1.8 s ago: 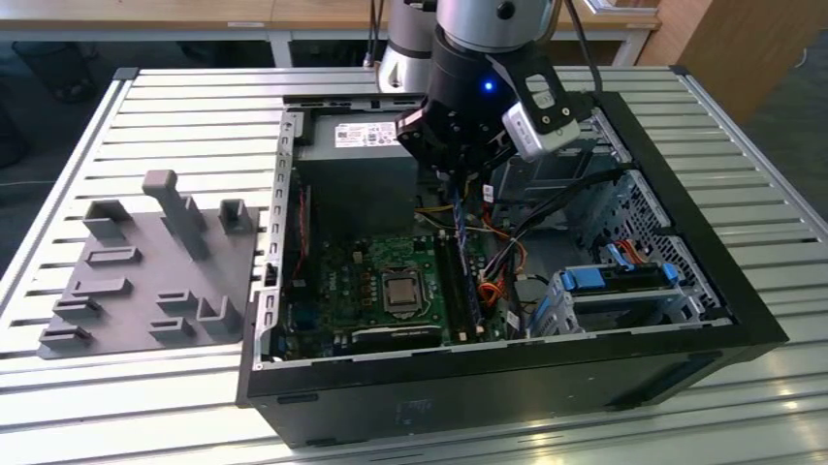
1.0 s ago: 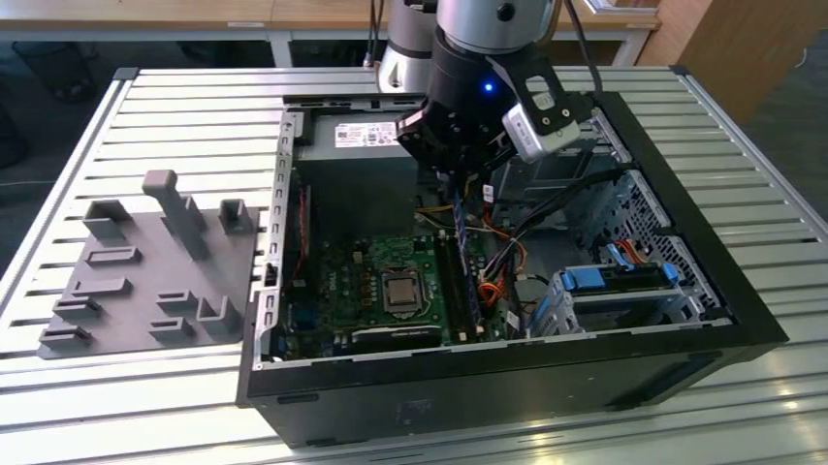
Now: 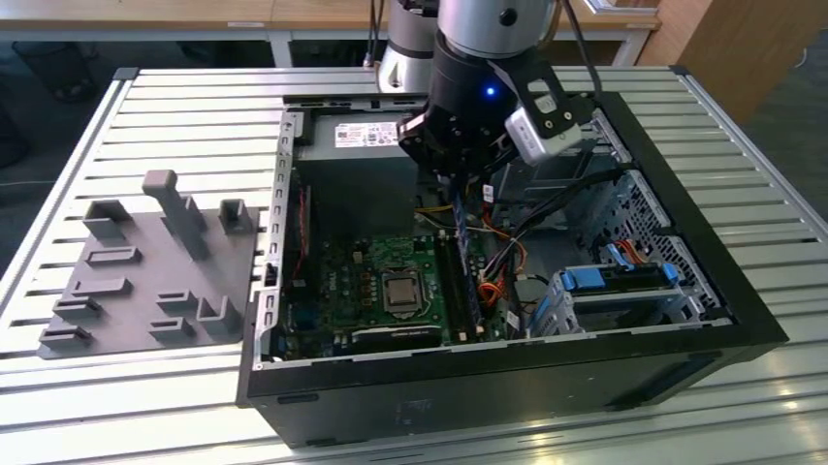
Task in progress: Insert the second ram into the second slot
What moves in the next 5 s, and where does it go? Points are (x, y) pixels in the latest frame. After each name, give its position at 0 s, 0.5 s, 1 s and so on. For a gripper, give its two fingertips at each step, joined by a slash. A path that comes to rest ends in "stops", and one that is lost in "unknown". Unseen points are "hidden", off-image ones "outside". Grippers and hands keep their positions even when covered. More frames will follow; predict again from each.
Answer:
blue RAM stick: (462, 222) (462, 226) (462, 231) (462, 236) (463, 243) (463, 249) (462, 253) (462, 256) stops
gripper: (458, 196)/(454, 196) (458, 199)/(454, 199) (458, 203)/(454, 204) (458, 210)/(454, 210) (459, 217)/(455, 217) (458, 223)/(455, 223) (458, 227)/(454, 228) (458, 232)/(455, 232) stops

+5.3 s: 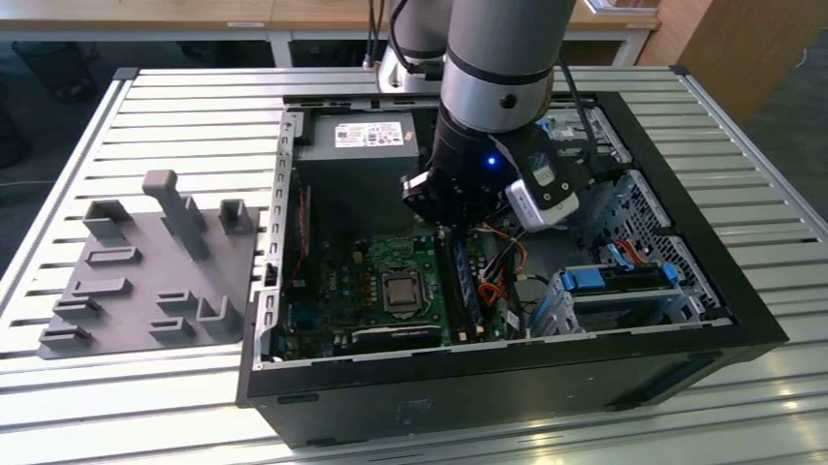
gripper: (459, 241)/(456, 241) (460, 245)/(456, 245) (460, 249)/(456, 249) (460, 252)/(456, 252) (460, 252)/(456, 253) (459, 256)/(455, 256) (458, 259)/(455, 259) stops

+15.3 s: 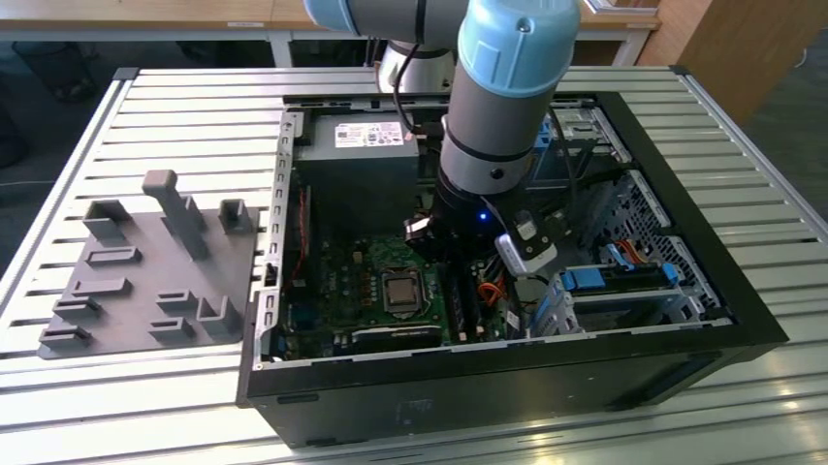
gripper: (457, 273)/(449, 273) (458, 271)/(449, 272) (459, 265)/(450, 266) (459, 262)/(451, 262) (456, 262)/(455, 262) (455, 264)/(455, 264) (454, 268)/(454, 268) (454, 270)/(454, 270) (455, 262)/(455, 262) (457, 254)/(457, 254) (458, 253)/(457, 253)

